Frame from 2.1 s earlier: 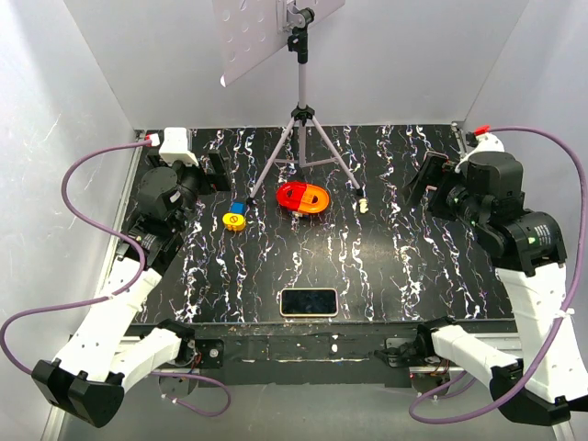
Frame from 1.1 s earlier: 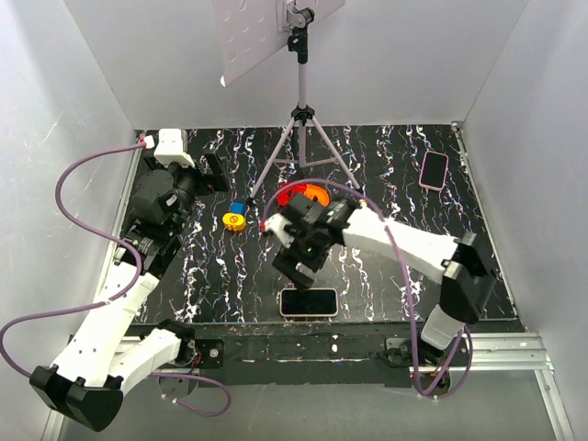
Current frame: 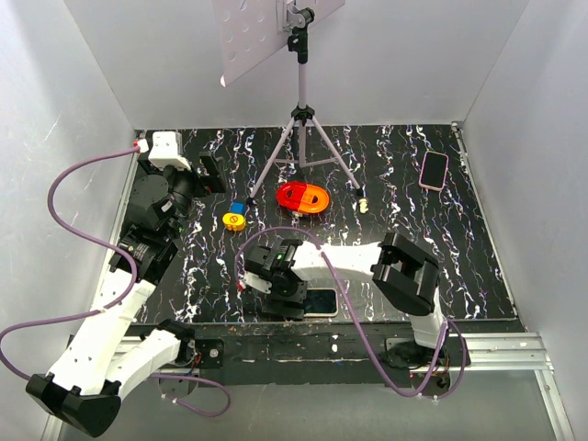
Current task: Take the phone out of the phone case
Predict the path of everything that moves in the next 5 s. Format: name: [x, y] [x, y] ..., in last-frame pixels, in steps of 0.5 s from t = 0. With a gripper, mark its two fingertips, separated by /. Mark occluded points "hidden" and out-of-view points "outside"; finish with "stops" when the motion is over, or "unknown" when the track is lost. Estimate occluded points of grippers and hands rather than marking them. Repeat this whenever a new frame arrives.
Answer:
black smartphone: [309, 302] [313, 292] [323, 268] [330, 255] [337, 245] [338, 243] [335, 242] [333, 239] [336, 240] [335, 251] [335, 260]
cream phone case: [309, 302] [313, 292] [323, 268] [330, 255] [337, 245] [338, 243] [335, 242] [333, 239] [336, 240] [335, 251] [335, 260]
robot's left gripper: [181, 158]/[221, 157] [184, 160]/[222, 159] [190, 162]/[228, 160] [266, 186]/[290, 185] [321, 219]/[333, 218] [326, 226]/[336, 224] [333, 228]/[334, 227] [327, 222]/[328, 222] [336, 225]/[336, 225] [337, 236]/[337, 237] [336, 241]/[336, 242]
robot's right gripper: [299, 317]/[302, 288] [301, 313]/[304, 291] [306, 278]/[319, 257] [327, 237]/[349, 229] [323, 236]/[345, 232] [322, 234]/[343, 231] [322, 239]/[346, 235] [329, 262]/[348, 259] [336, 252]/[348, 250] [336, 243]/[343, 243] [334, 255]/[335, 253]

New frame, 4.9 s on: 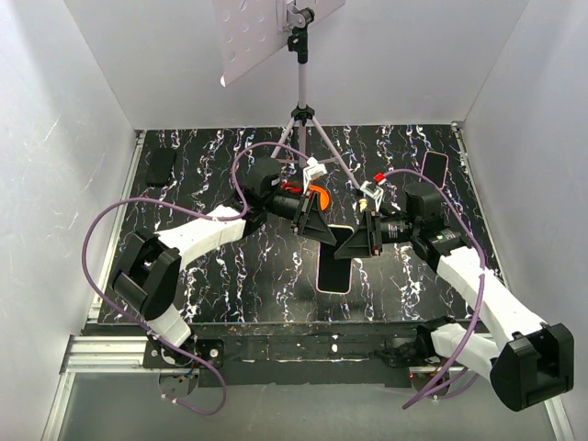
black smartphone: [335, 260] [334, 257] [336, 233] [334, 227] [334, 226] [333, 224] [327, 219] [328, 217] [329, 218] [327, 211] [327, 212]
cream phone case: [335, 260] [334, 257] [336, 233] [334, 227] [334, 226] [333, 224] [327, 219] [328, 217] [329, 218] [327, 211] [327, 212]
robot's left gripper: [336, 241]/[336, 242] [336, 241]/[336, 242] [286, 229]/[302, 230] [306, 244]/[311, 244] [315, 253]/[317, 253] [317, 254]/[317, 254] [317, 255]/[317, 256] [323, 250]/[323, 251] [304, 244]/[310, 253] [317, 245]/[319, 255] [322, 245]/[324, 254]
robot's right gripper: [334, 254]/[335, 253] [328, 253]/[328, 253] [335, 227]/[336, 227] [331, 219]/[332, 219] [331, 219]/[331, 219] [331, 218]/[330, 218] [317, 211]/[316, 212] [314, 202]/[312, 204] [315, 205]/[314, 206] [313, 198]/[313, 200] [314, 198]/[313, 200]

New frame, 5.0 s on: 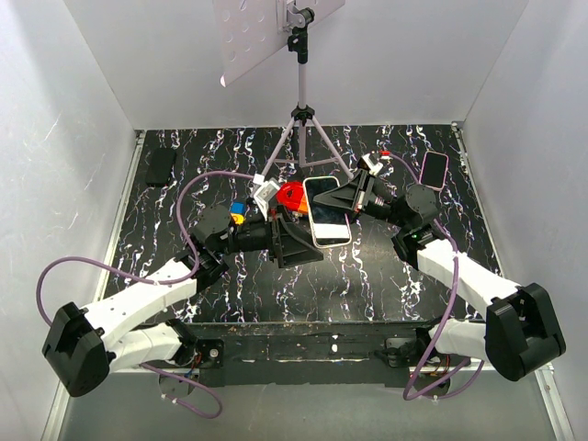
black smartphone: [327, 212] [329, 212] [332, 208] [332, 212] [333, 222] [334, 230] [333, 235] [328, 229] [311, 217] [310, 221] [303, 232]
cream phone case: [327, 212] [329, 212] [332, 208] [332, 212] [333, 222] [334, 230] [333, 235] [328, 229] [311, 217] [310, 221] [303, 232]
robot's left gripper: [322, 244]/[324, 254] [326, 245]/[327, 250] [330, 247]/[331, 249] [324, 243]/[329, 246] [298, 247]/[307, 261] [314, 217]/[321, 218] [325, 209]/[327, 208] [330, 205]/[331, 205] [309, 191]/[310, 190] [311, 191]/[311, 190] [311, 204]/[311, 202]
robot's right gripper: [314, 198]/[313, 200] [315, 199]/[314, 201] [319, 194]/[318, 196] [320, 192]/[318, 194] [319, 212]/[319, 212] [317, 223]/[317, 223] [315, 227]/[315, 227] [317, 227]/[320, 225] [325, 250]/[326, 247] [324, 255]/[324, 253] [312, 270]/[312, 267]

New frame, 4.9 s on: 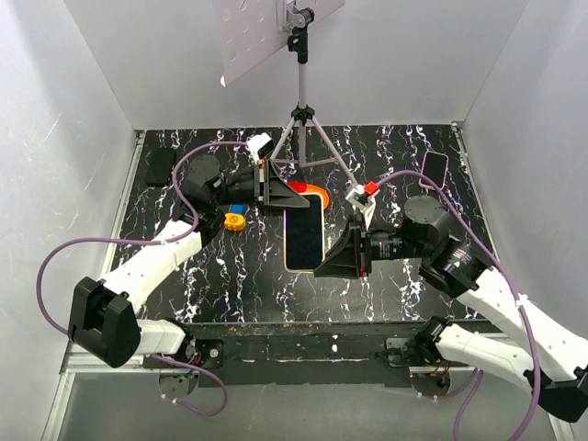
black smartphone: [304, 232] [296, 226] [297, 215] [295, 216] [291, 222] [288, 227] [289, 229] [290, 229] [290, 229] [291, 230] [297, 227]
cream phone case: [304, 232] [296, 226] [297, 215] [295, 216] [291, 222] [288, 227] [289, 229] [290, 229] [290, 229] [291, 230] [297, 227]
robot's left gripper: [311, 204]/[311, 203] [308, 199]/[307, 197] [305, 184]/[304, 182] [292, 196]/[293, 194] [290, 195]/[290, 193] [290, 199]/[291, 197] [292, 200]/[293, 198] [294, 201]/[294, 199] [294, 201]/[294, 200] [298, 202]/[298, 201] [299, 212]/[301, 203]
robot's right gripper: [314, 271]/[314, 268] [303, 267]/[304, 261] [310, 245]/[314, 241] [324, 261]/[336, 256] [305, 252]/[310, 252] [301, 252]/[305, 252] [307, 254]/[312, 254] [308, 253]/[313, 253] [303, 252]/[306, 252] [295, 251]/[296, 252] [298, 247]/[298, 247]

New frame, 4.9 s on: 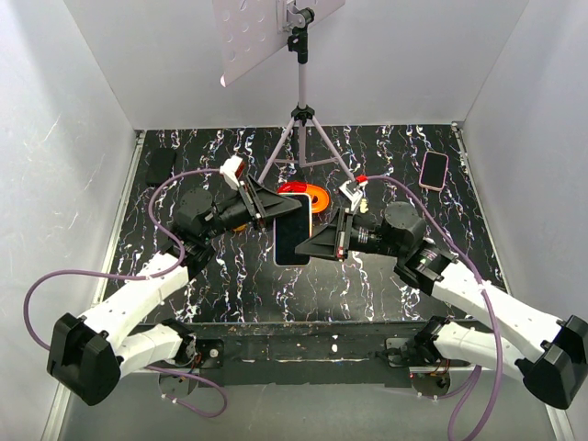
black smartphone: [292, 230] [327, 212] [334, 209] [337, 210] [339, 212] [340, 211] [340, 213] [339, 218] [341, 223] [354, 228] [366, 233]
cream phone case: [292, 230] [327, 212] [334, 209] [337, 210] [339, 212] [340, 211] [322, 210] [289, 210] [260, 207] [251, 186] [241, 164]
robot's left gripper: [299, 209]/[300, 202] [280, 208]/[288, 200] [307, 234]/[313, 233] [312, 235]/[316, 234] [314, 235]/[318, 234] [310, 236]/[314, 236] [325, 236]/[327, 235] [326, 234]/[327, 233] [242, 224]/[245, 223] [207, 177]/[208, 175] [231, 173]/[237, 166]
robot's right gripper: [296, 249]/[296, 249] [327, 234]/[327, 234] [335, 229]/[335, 229] [337, 231]/[337, 231] [338, 231]/[338, 231] [339, 230]/[339, 230] [338, 231]/[338, 231] [336, 233]/[336, 233] [339, 241]/[339, 241] [352, 245]/[352, 245] [363, 248]/[363, 248]

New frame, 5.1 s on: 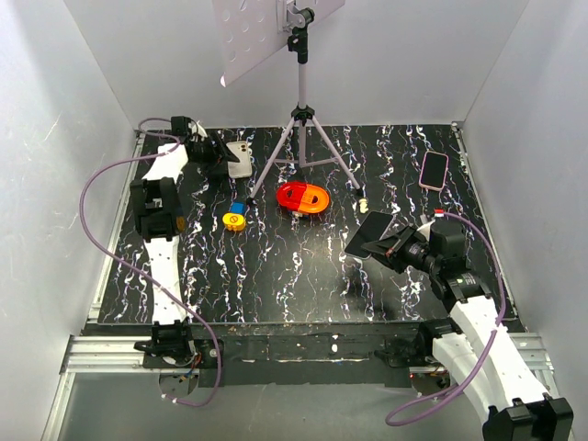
black smartphone: [369, 234] [430, 236] [439, 239] [439, 233] stops
robot's left gripper: [226, 172]/[237, 162] [201, 176]/[225, 158] [248, 193]/[272, 184] [253, 193]/[275, 184] [259, 193]/[280, 184] [272, 195]/[291, 188] [276, 196]/[293, 188] stops
robot's right gripper: [364, 247]/[364, 247] [421, 240]/[421, 240] [433, 235]/[433, 235] [436, 221]/[440, 246] [441, 169]/[459, 188] [427, 169]/[449, 180] [417, 173]/[440, 181] [419, 173]/[444, 180] [421, 174]/[446, 181] [422, 178]/[447, 186] [420, 181]/[439, 188]

